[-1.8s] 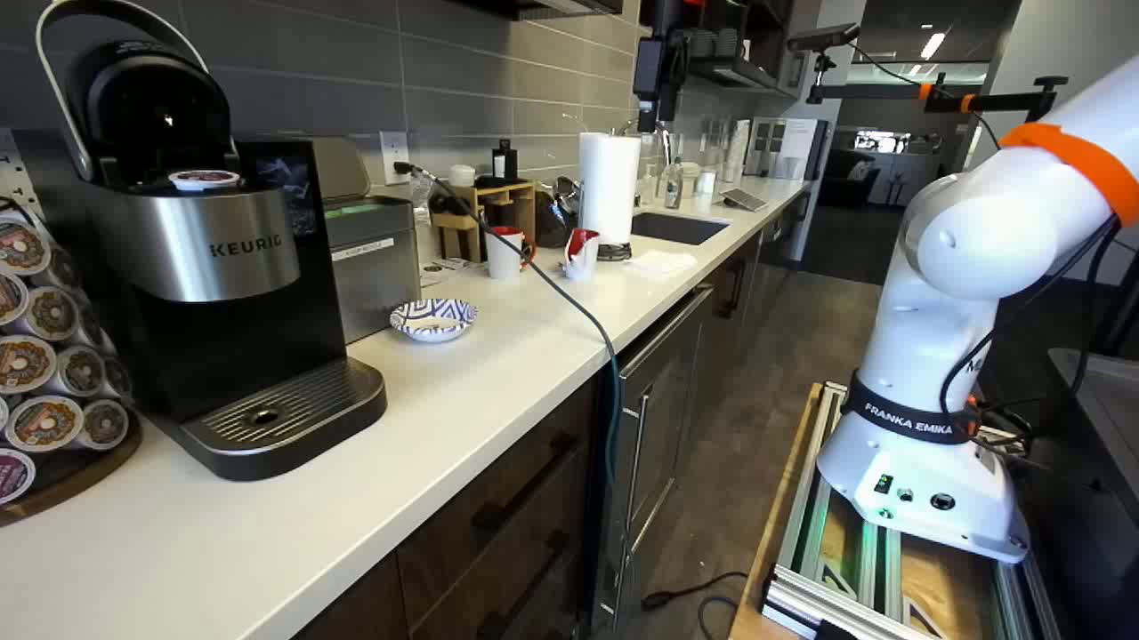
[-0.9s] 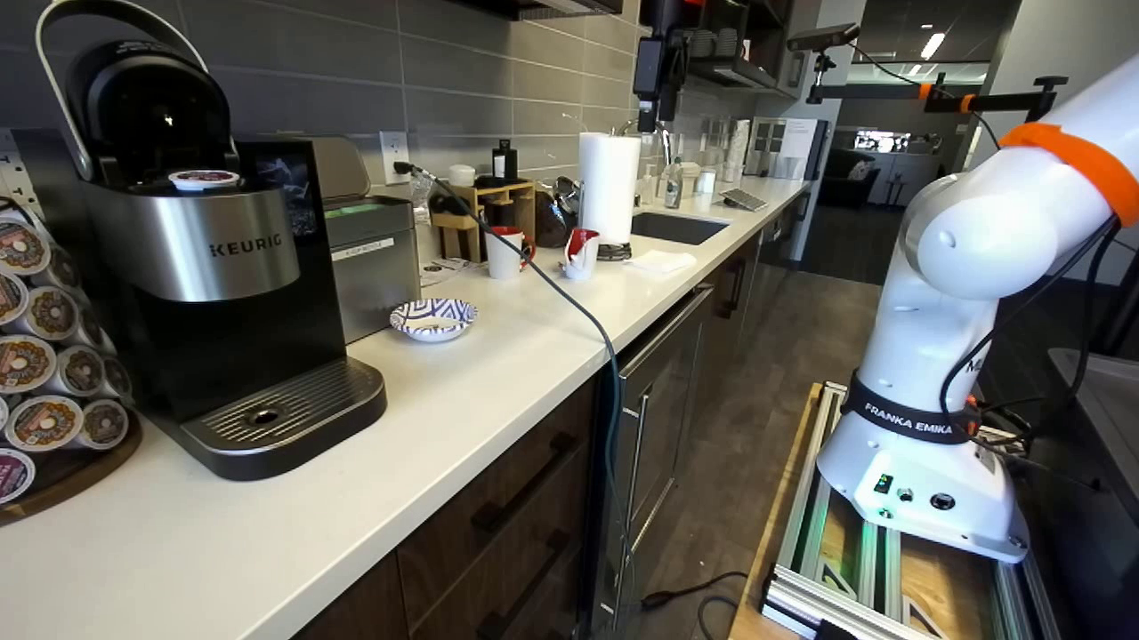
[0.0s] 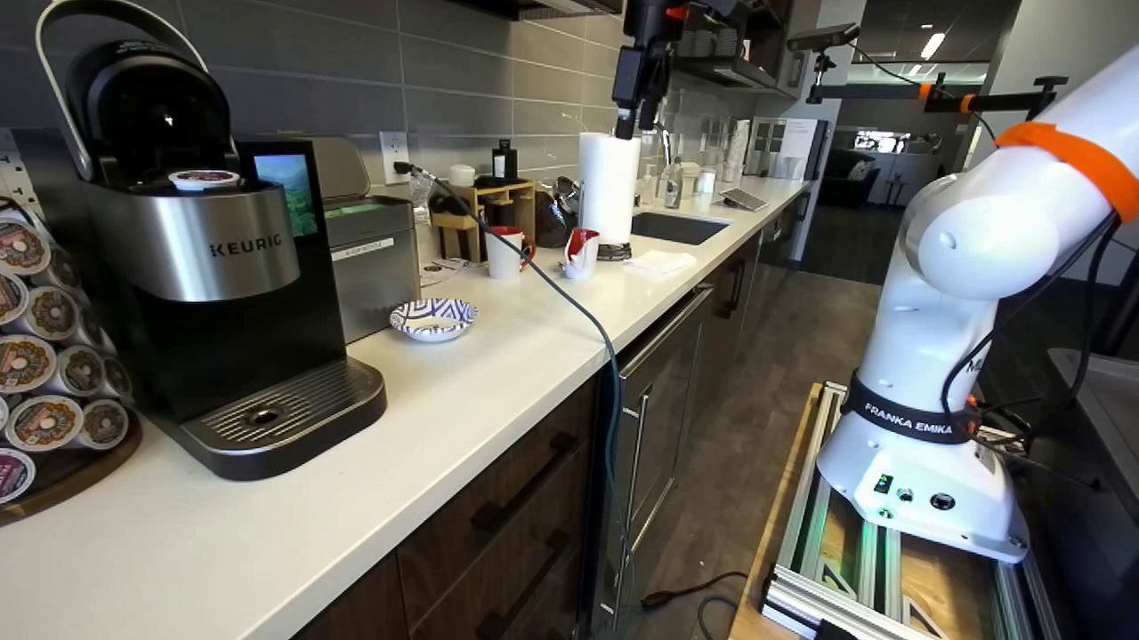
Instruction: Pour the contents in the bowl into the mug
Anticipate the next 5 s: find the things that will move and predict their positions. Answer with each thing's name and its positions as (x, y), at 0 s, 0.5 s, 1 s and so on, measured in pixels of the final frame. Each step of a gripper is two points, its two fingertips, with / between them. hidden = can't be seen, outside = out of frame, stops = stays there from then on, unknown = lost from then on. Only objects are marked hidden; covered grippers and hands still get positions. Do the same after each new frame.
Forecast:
gripper: (645, 130)/(625, 139) (607, 168)/(583, 174) (600, 168)/(572, 171) (543, 210)/(500, 199) (516, 275)/(466, 265) (504, 299)/(456, 289) (495, 297)/(446, 285) (494, 310)/(448, 294) (480, 318)/(448, 305) (465, 317)/(460, 315) (470, 301)/(469, 301)

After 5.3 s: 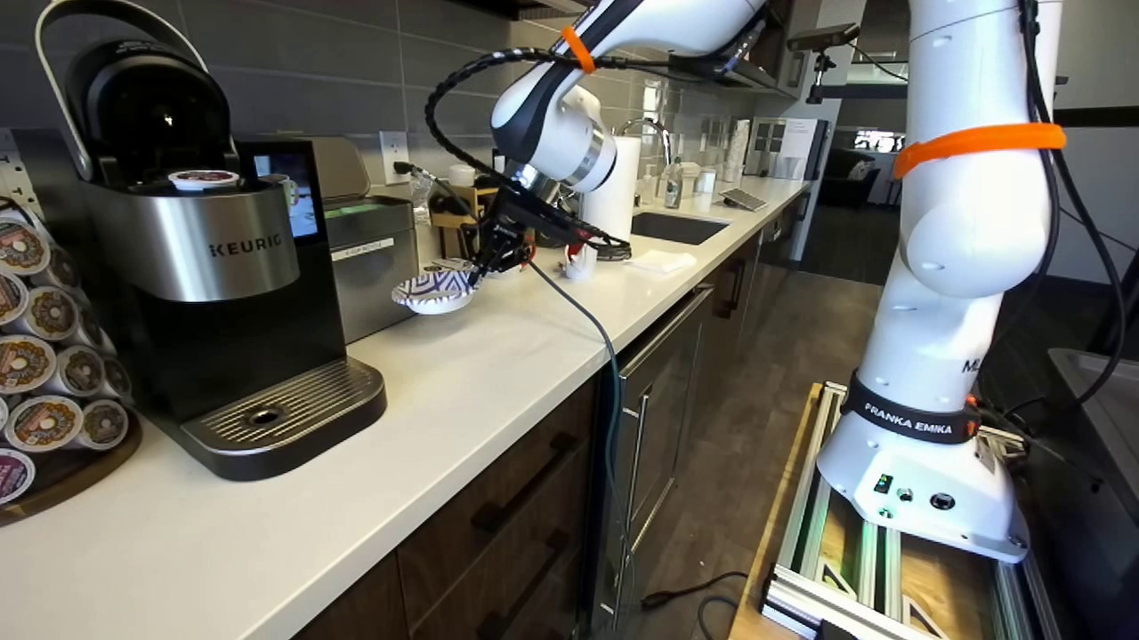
blue and white patterned bowl: (436, 288) (449, 258) (489, 237) (517, 223) (535, 213) (578, 208) (616, 206) (631, 205) (641, 200) (632, 185) (617, 182)
gripper: (473, 286)/(471, 285) (485, 260)/(484, 259) (521, 238)/(520, 237) (555, 238)/(554, 237) (560, 228)/(559, 227) (604, 215)/(603, 214) (654, 222)/(653, 221) (669, 221)/(669, 220) (664, 210)/(664, 209) (662, 181)/(661, 181) (646, 174)/(645, 173)

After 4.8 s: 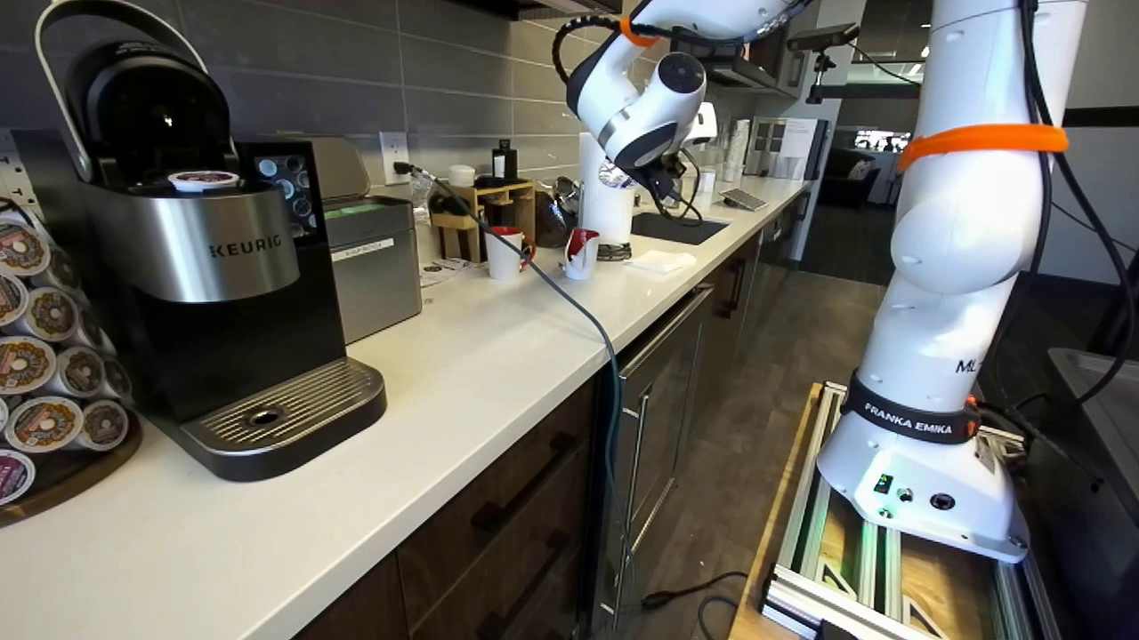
blue and white patterned bowl: (623, 180) (608, 185) (594, 189) (579, 193) (566, 200) (558, 205) (556, 208) (544, 220) (532, 224) (537, 221) (556, 211)
gripper: (652, 173)/(651, 172) (644, 172)/(644, 171) (638, 165)/(637, 165) (634, 154)/(633, 154) (621, 154)/(620, 154) (619, 156)/(618, 156) (619, 150)/(618, 151) (601, 157)/(600, 158) (593, 168)/(591, 169) (597, 162)/(596, 163) (620, 140)/(619, 141)

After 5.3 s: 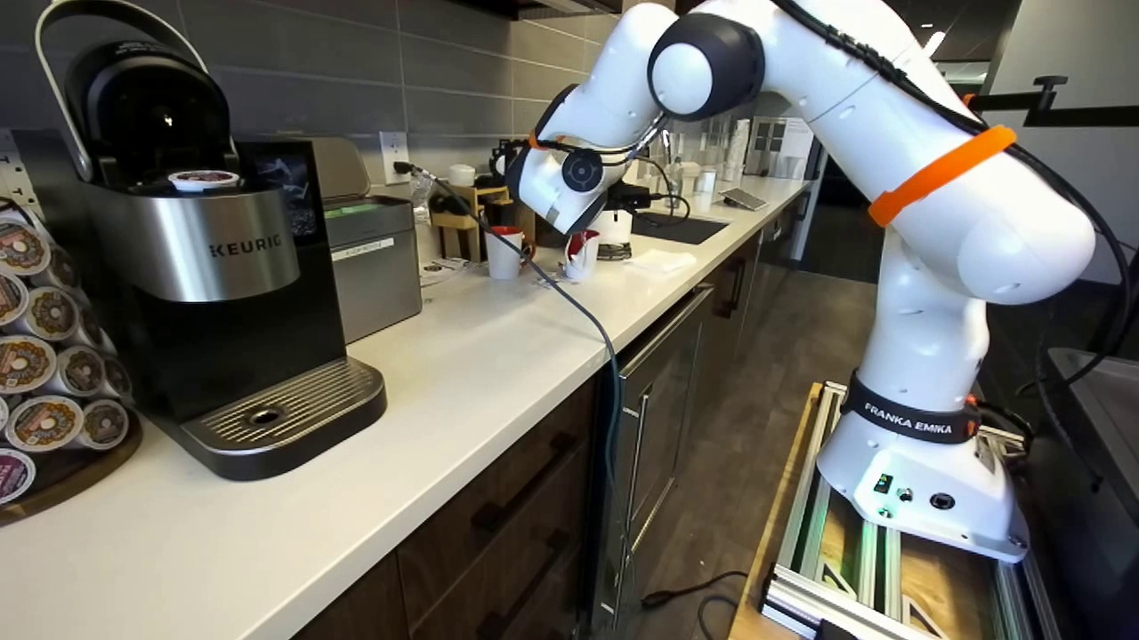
blue and white patterned bowl: (569, 204) (611, 181) (632, 180) (620, 205) (616, 227) (613, 250) (617, 260) (623, 268) (622, 272) (617, 276) (612, 279)
gripper: (627, 150)/(626, 151) (663, 154)/(662, 154) (662, 169)/(661, 168) (649, 203)/(648, 203) (645, 250)/(644, 250) (639, 258)/(639, 257) (645, 251)/(644, 251) (657, 273)/(656, 272) (645, 278)/(644, 278) (638, 284)/(637, 283) (636, 284)/(636, 283)

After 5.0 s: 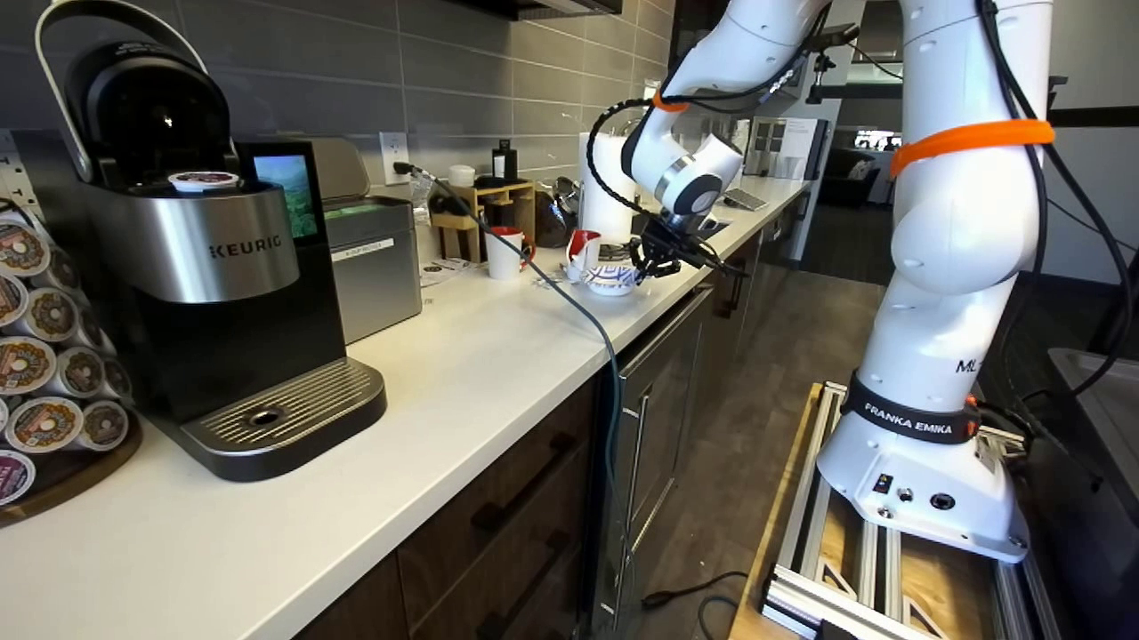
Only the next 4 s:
blue and white patterned bowl: (612, 279) (609, 277) (601, 272) (592, 263) (582, 252) (584, 254) (596, 262) (611, 270) (612, 272)
white mug with red interior: (580, 256) (578, 255) (573, 252) (567, 248) (559, 244) stops
gripper: (636, 284)/(636, 283) (634, 282)/(634, 281) (626, 274)/(626, 273) (617, 270)/(616, 269) (608, 256)/(607, 256) (603, 259)/(603, 258) (629, 264)/(628, 264) (639, 276)/(631, 270) (664, 266)/(637, 250)

